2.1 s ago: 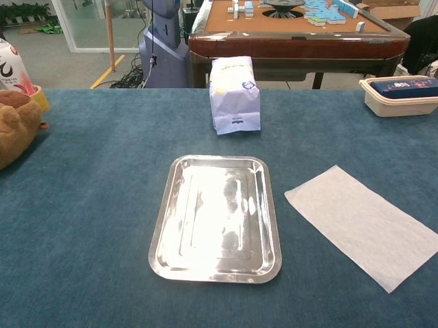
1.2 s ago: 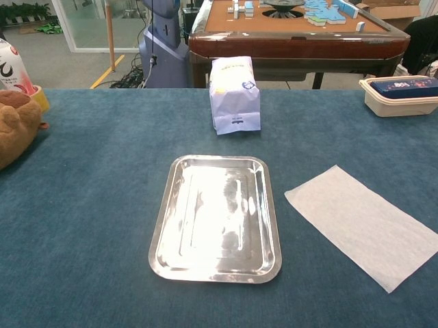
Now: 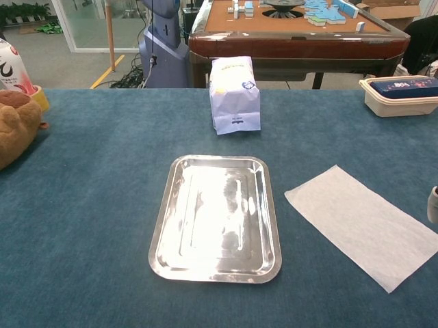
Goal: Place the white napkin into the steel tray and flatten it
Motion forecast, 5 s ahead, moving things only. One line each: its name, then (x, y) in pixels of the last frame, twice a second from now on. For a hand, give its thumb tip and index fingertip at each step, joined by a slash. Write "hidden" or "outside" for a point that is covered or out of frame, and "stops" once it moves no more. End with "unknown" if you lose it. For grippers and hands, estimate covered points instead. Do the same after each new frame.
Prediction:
white napkin: (365, 225) (365, 225) (365, 225) (365, 225) (363, 223) (356, 215) (354, 213) (354, 213) (354, 208) (357, 202) (362, 189)
silver robot hand: (437, 265)/(434, 221) (437, 275)/(418, 231) (434, 280)/(408, 235) (425, 277)/(400, 234) (417, 270)/(395, 229) (404, 249)/(391, 224) (400, 246)/(389, 225) (402, 246)/(398, 233) (402, 236)/(400, 233) (409, 213)/(409, 210) (424, 185)/(423, 183)

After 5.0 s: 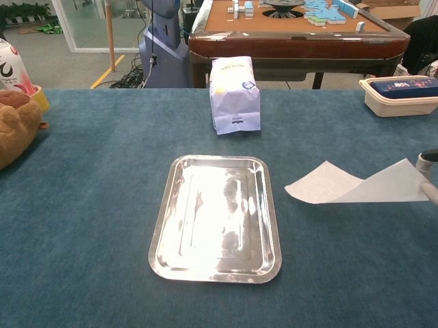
white napkin: (362, 189) (373, 169) (366, 152) (334, 146) (307, 149) (280, 157) (253, 167) (234, 175) (230, 178) (225, 181) (227, 221)
silver robot hand: (424, 185)/(423, 183) (431, 165)/(431, 162) (408, 146)/(409, 143) (357, 139)/(358, 135) (323, 141)/(324, 137) (292, 147)/(293, 144) (269, 155)/(269, 152) (259, 164)/(259, 160) (256, 167)/(255, 161) (249, 171)/(246, 159) (242, 202)/(231, 137)

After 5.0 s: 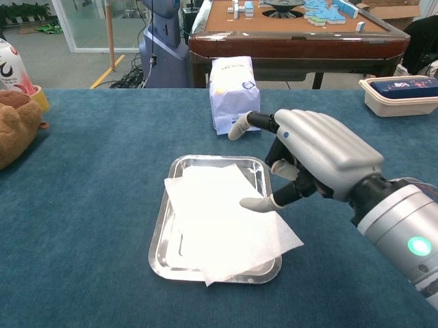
silver robot hand: (242, 202)/(231, 137) (257, 211)/(236, 148) (284, 197)/(253, 185) (292, 205)/(257, 218) (268, 232)/(237, 245) (261, 252)/(233, 264) (254, 253)/(227, 262) (244, 249)/(217, 257) (235, 248)/(211, 255) (231, 247)/(209, 253) (227, 241)/(206, 245)

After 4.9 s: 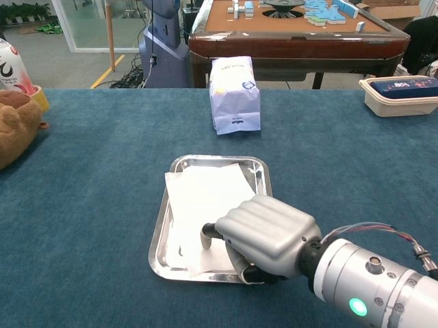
silver robot hand: (228, 243)/(207, 247) (225, 232)/(203, 236) (247, 200)/(230, 215) (287, 201)/(271, 219) (294, 218)/(278, 235) (288, 225)/(272, 241) (282, 233)/(268, 249) (276, 240)/(263, 256) (273, 242)/(259, 259) (271, 244)/(258, 261) (268, 241)/(255, 257)

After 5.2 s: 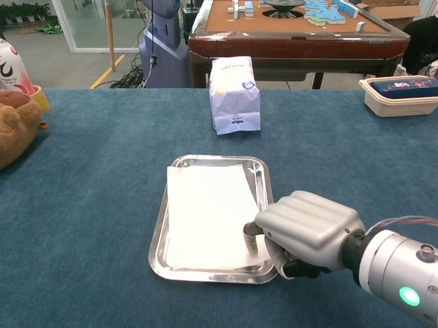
silver robot hand: (267, 238)/(254, 255) (270, 234)/(256, 250) (260, 238)/(247, 255) (254, 242)/(240, 258) (248, 246)/(235, 264) (246, 246)/(235, 264) (247, 243)/(234, 260) (249, 238)/(234, 254) (260, 216)/(240, 232) (321, 164)/(295, 182) (379, 133)/(348, 156)

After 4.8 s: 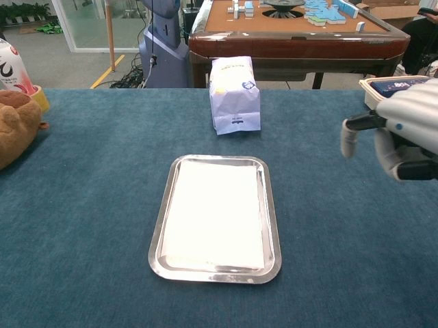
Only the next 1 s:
robot's right hand: (407, 142) outside outside

